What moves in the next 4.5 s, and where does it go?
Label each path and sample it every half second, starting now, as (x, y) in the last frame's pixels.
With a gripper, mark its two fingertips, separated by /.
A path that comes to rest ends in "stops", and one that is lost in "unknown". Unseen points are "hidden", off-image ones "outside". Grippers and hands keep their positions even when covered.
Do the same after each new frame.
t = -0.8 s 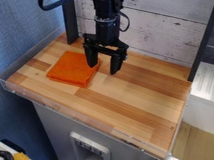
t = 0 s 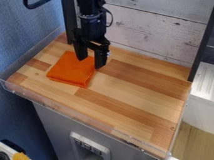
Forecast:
folded orange cloth: (74, 69) (74, 69) (74, 69) (74, 69) (74, 69) (74, 68) (73, 67) (73, 63) (69, 59) (63, 62)
black robot gripper: (82, 60)/(98, 68) (76, 60)/(87, 66) (70, 59)/(76, 64) (72, 68)/(75, 69) (74, 72)/(77, 73) (71, 70)/(74, 71) (70, 70)/(73, 71) (70, 67)/(73, 67) (66, 63)/(69, 63) (58, 59)/(69, 61)

